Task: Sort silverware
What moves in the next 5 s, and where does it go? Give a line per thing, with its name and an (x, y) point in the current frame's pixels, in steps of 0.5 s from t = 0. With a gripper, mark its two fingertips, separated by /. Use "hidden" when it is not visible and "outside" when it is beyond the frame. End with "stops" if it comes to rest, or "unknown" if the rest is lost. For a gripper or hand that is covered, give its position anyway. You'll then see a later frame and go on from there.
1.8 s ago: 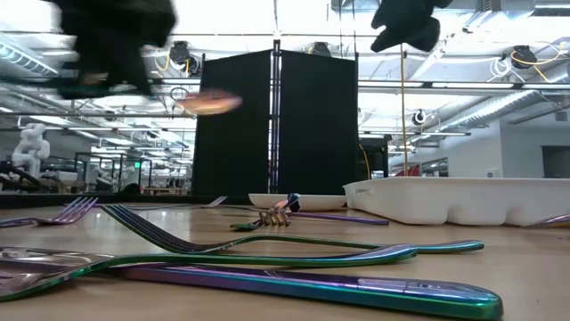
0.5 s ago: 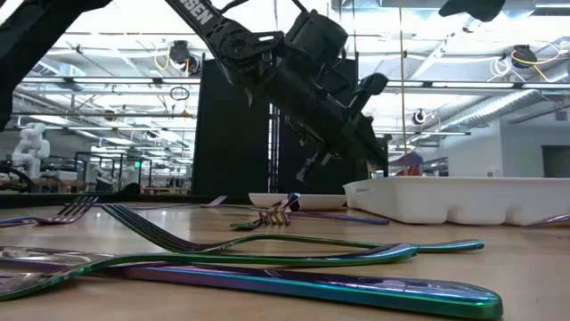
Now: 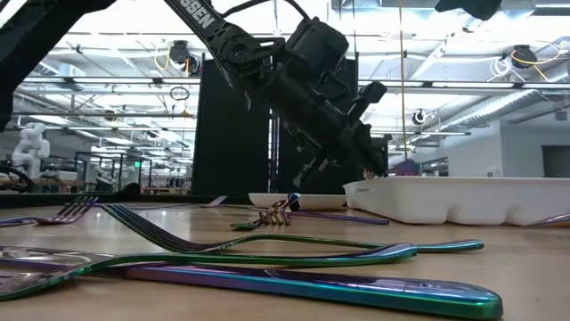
iridescent spoon: (270, 213) (270, 213) (270, 213) (270, 213) (270, 213) (270, 213) (270, 213) (272, 212) (275, 199) (276, 172) (271, 197)
iridescent fork: (265, 216) (265, 216) (265, 216) (265, 216) (265, 216) (265, 216) (265, 216) (265, 215) (264, 204) (265, 177) (267, 203)
iridescent purple knife: (337, 218) (337, 218) (337, 218) (337, 218) (337, 218) (337, 218) (337, 218) (338, 218) (344, 213) (354, 202) (363, 214)
robot's left gripper: (384, 158)/(384, 158) (383, 162)/(389, 153) (390, 125)/(395, 116) (284, 68)/(291, 58) (255, 126)/(264, 120) (257, 187)/(268, 185) (270, 184)/(281, 181) (273, 198)/(285, 196) (270, 203)/(274, 203) (281, 165)/(283, 164) (275, 193)/(277, 193)
robot's right gripper: outside/(436, 9) outside/(435, 7) outside/(436, 7) outside/(427, 10) outside/(390, 22) stops

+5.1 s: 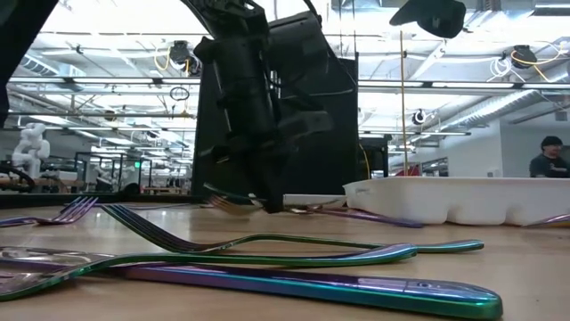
iridescent spoon: (270, 202) (272, 210) (272, 210) (262, 209) (231, 208) (229, 211) (230, 211) (199, 202) (204, 149) (338, 93) (382, 156)
iridescent fork: (267, 208) (272, 212) (273, 212) (278, 213) (285, 214) (292, 215) (294, 216) stops
iridescent purple knife: (365, 217) (365, 218) (370, 219) (381, 221) (390, 222) (400, 223) stops
robot's left gripper: (273, 195)/(277, 195) (271, 196)/(279, 194) (275, 194)/(276, 193) (259, 178)/(259, 178) (224, 184)/(224, 184) (236, 200)/(238, 200) (238, 201)/(241, 201) (195, 193)/(195, 193) (186, 131)/(186, 131) (356, 84)/(356, 84) (399, 146)/(399, 146)
robot's right gripper: outside/(391, 23) outside/(392, 22) outside/(393, 22) outside/(393, 22) outside/(393, 22) outside/(393, 23) outside/(393, 23) outside/(395, 24) outside/(409, 27) (404, 6)/(408, 31) (405, 6)/(407, 30)

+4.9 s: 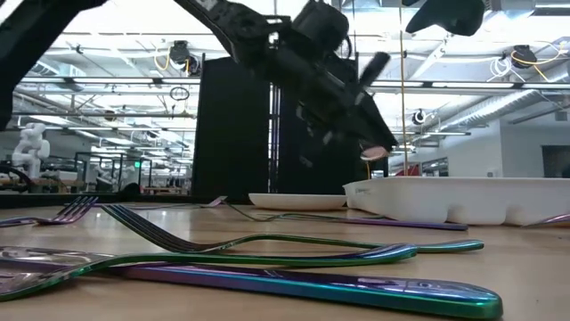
iridescent spoon: (378, 152) (398, 169) hidden hidden hidden hidden hidden hidden hidden hidden hidden
robot's left gripper: (397, 133)/(397, 133) (405, 165)/(406, 164) (396, 170)/(404, 161) (386, 116)/(394, 106) (311, 58)/(318, 51) (300, 25)/(306, 17) (282, 34)/(287, 25) (283, 36)/(287, 26) (283, 36)/(287, 26) (285, 31)/(289, 21) (286, 23)/(289, 12)
robot's right gripper: (404, 6)/(407, 31) (405, 6)/(407, 30) (404, 6)/(407, 30) (414, 6)/(417, 32) (447, 120)/(456, 128) (428, 164)/(440, 169) (435, 199)/(448, 203) (437, 193)/(438, 193) (470, 179)/(470, 179) (443, 185)/(443, 185) (445, 192)/(445, 192)

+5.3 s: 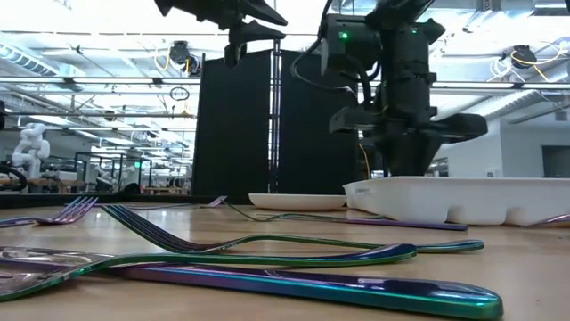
robot's left gripper: (285, 22)/(287, 11) (284, 23)/(286, 11) (282, 20)/(283, 8) outside outside outside outside outside outside outside outside
robot's right gripper: (403, 194)/(410, 195) (395, 165)/(415, 168) (469, 66)/(481, 82) outside outside outside outside outside outside outside outside

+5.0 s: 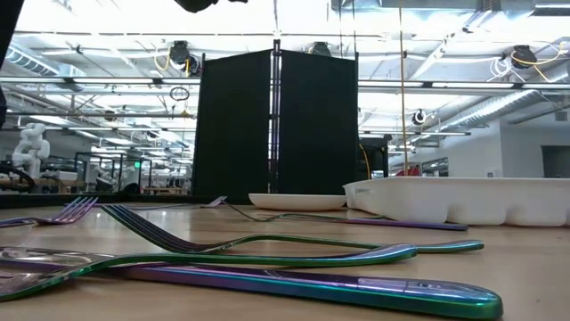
iridescent utensil: hidden hidden hidden hidden hidden hidden hidden hidden (378, 150) (384, 168) (378, 175)
robot's left gripper: outside outside outside outside outside outside outside (354, 63)/(354, 63) (372, 141)/(372, 141) (372, 154)/(372, 154) (369, 159)/(376, 152)

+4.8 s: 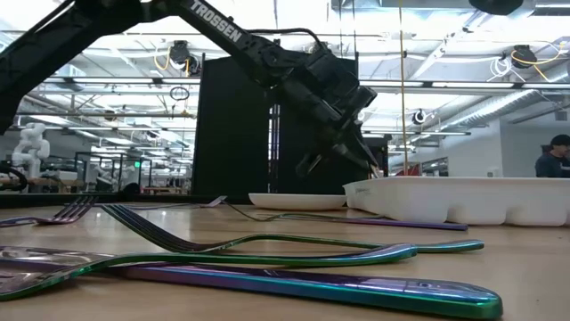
robot's left gripper: (371, 157)/(376, 152) (372, 132)/(378, 123) outside outside outside (156, 125)/(159, 121) (150, 167)/(153, 167) (106, 186)/(104, 186) (115, 189)/(113, 190) (114, 195)/(110, 196) (112, 197)/(112, 197)
robot's right gripper: outside outside outside outside outside (349, 41)/(355, 59) (323, 73)/(332, 89) (332, 87)/(337, 102) (348, 101)/(352, 114) (353, 105)/(357, 117) (353, 105)/(356, 117)

